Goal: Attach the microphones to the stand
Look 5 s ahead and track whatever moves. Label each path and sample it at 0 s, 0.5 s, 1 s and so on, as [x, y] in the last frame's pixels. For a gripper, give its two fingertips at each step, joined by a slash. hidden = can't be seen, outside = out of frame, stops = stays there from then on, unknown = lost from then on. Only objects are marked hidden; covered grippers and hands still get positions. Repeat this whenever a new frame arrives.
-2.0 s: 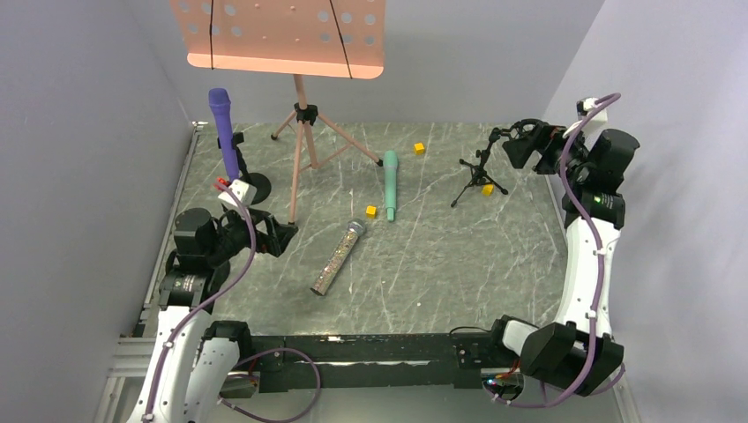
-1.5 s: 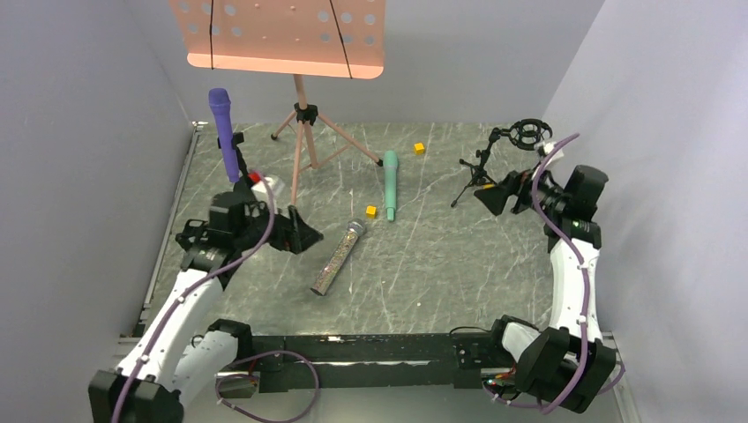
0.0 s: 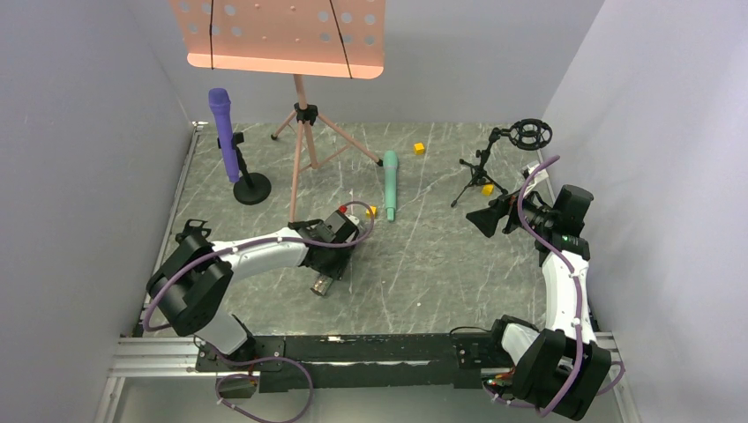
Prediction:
glittery microphone with silver head: [338, 257] [384, 235] [429, 214] [454, 205] [463, 207] [465, 207] [479, 183] [509, 136] [534, 101] [542, 88] [541, 88]
robot's left gripper: [323, 267]/[338, 275] [342, 262]/[353, 269] [418, 223]/[427, 230] [452, 230]/[461, 237] [455, 231]/[463, 239] [457, 233]/[465, 241] [430, 229]/[446, 252] [337, 208]/[362, 235] [308, 226]/[332, 256] stops
robot's right gripper: [468, 214]/[489, 202] [467, 216]/[487, 203] [466, 209]/[479, 191] [460, 204]/[469, 191] [461, 197]/[467, 190] [463, 194]/[465, 192] [471, 173]/[477, 167] [502, 123]/[515, 117] [532, 83]/[549, 77] [535, 68]/[551, 64] [537, 71]/[553, 66]

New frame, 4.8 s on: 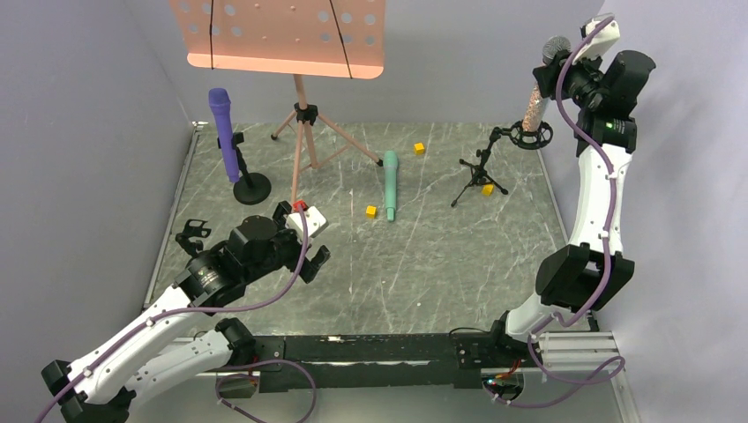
glittery microphone with silver head: [541, 88] [540, 88] [532, 93] [528, 105] [530, 113] [533, 119] [533, 128] [521, 149] [517, 155] stops
robot's right gripper: [537, 69]/[553, 65] [533, 72]/[548, 66] [518, 82]/[532, 75] [514, 95]/[528, 88] [524, 101]/[539, 96] [529, 105]/[544, 104] [531, 113]/[546, 114] [519, 134]/[533, 136] [510, 142]/[528, 142] [501, 136]/[533, 135] [518, 120]/[555, 117]

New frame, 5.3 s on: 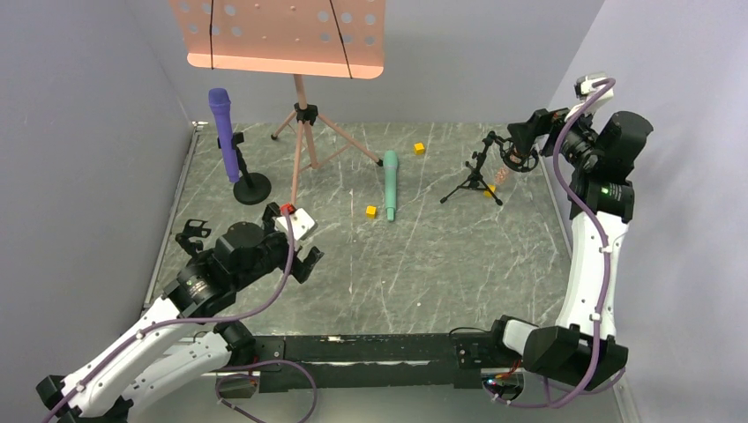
robot's left gripper: [296, 223]/[322, 252] [284, 215]/[315, 240] [289, 227]/[320, 242] [280, 235]/[313, 239] [223, 231]/[262, 224] [202, 197]/[241, 192] [201, 219]/[225, 219] [194, 220]/[213, 221] [191, 223]/[210, 222] [188, 228]/[214, 226] [192, 229]/[213, 228]
robot's right gripper: [510, 124]/[547, 115] [475, 182]/[496, 160] [460, 228]/[479, 211] [464, 226]/[487, 209] [461, 227]/[483, 208] [458, 228]/[480, 208] [456, 229]/[478, 209] stops

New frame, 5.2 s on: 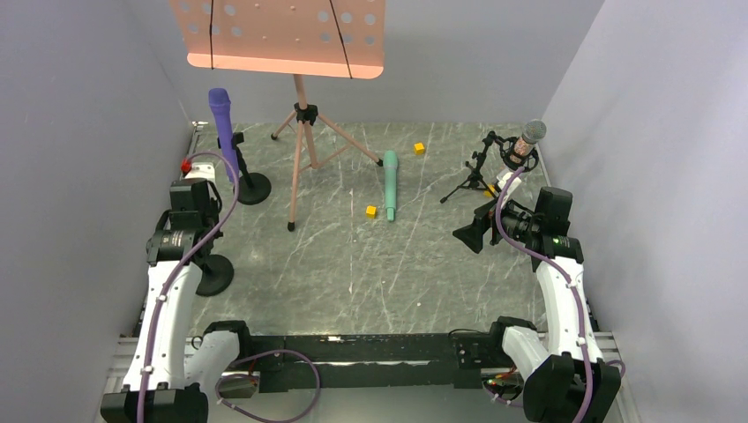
black round-base stand with clip: [207, 259] [214, 259] [217, 253] [276, 244] [339, 244] [374, 244] stops
robot's left gripper: [197, 225]/[206, 225] [204, 223]/[204, 223] [221, 218]/[221, 218] [254, 220]/[254, 220] [342, 224]/[342, 224] [383, 222]/[389, 232] [358, 197]/[381, 227] [278, 215]/[308, 234] [267, 225]/[298, 241] stops
robot's right gripper: [454, 231]/[474, 211] [454, 231]/[475, 211] [454, 231]/[475, 211] [455, 231]/[476, 210] [456, 230]/[478, 210] [456, 230]/[478, 211] [456, 230]/[478, 211] [422, 214]/[438, 198] [386, 196]/[411, 191] [385, 198]/[405, 194] [395, 201]/[405, 199]

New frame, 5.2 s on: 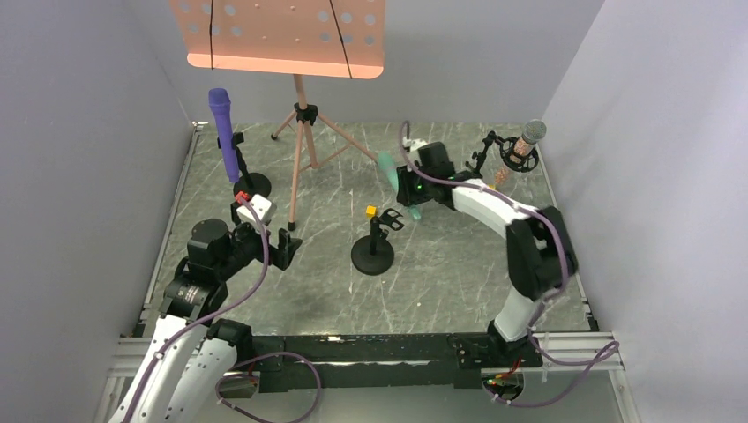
mint green microphone: [399, 185] [420, 184] [409, 199] [406, 210] [406, 212] [405, 211] [403, 211] [402, 210] [367, 202] [346, 192] [344, 188]
robot's left gripper: [271, 221]/[301, 240] [301, 228]/[321, 251] [343, 216]/[355, 223] [383, 202]/[396, 208] [399, 198]/[408, 203] [405, 198]/[413, 204] [407, 200]/[415, 205] [401, 197]/[410, 203] [367, 186]/[379, 195] [347, 173]/[361, 183] [346, 173]/[360, 183]
robot's right gripper: [399, 198]/[409, 195] [423, 206]/[430, 201] [419, 218]/[423, 210] [416, 231]/[417, 221] [416, 233]/[417, 223] [416, 232]/[417, 222] [416, 232]/[417, 222] [415, 239]/[420, 211] [424, 241]/[430, 210] [417, 222]/[417, 218] [402, 210]/[402, 209]

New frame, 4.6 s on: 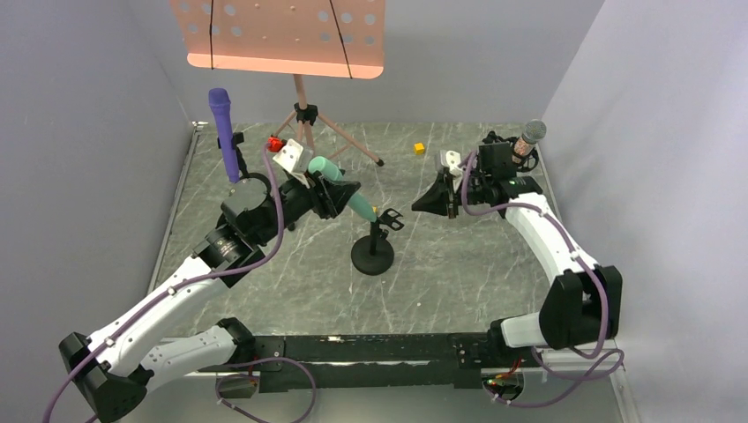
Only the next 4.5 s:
mint green microphone: [342, 189] [345, 188] [352, 185] [361, 185] [366, 187] [367, 188] [369, 188] [373, 197] [379, 203] [385, 208]
robot's left gripper: [345, 172]/[359, 182] [347, 172]/[361, 182] [354, 169]/[368, 179] [365, 168]/[378, 178] [369, 177]/[381, 185] [370, 173]/[381, 180] [373, 172]/[383, 180] [376, 184]/[385, 195] [381, 197]/[389, 208] [385, 200]/[393, 211]
robot's right gripper: [411, 208]/[411, 208] [400, 209]/[400, 208] [396, 218]/[396, 217] [397, 223]/[396, 215] [397, 224]/[396, 215] [398, 226]/[397, 215] [398, 227]/[397, 215] [399, 227]/[398, 215] [403, 230]/[402, 212] [412, 229]/[412, 209]

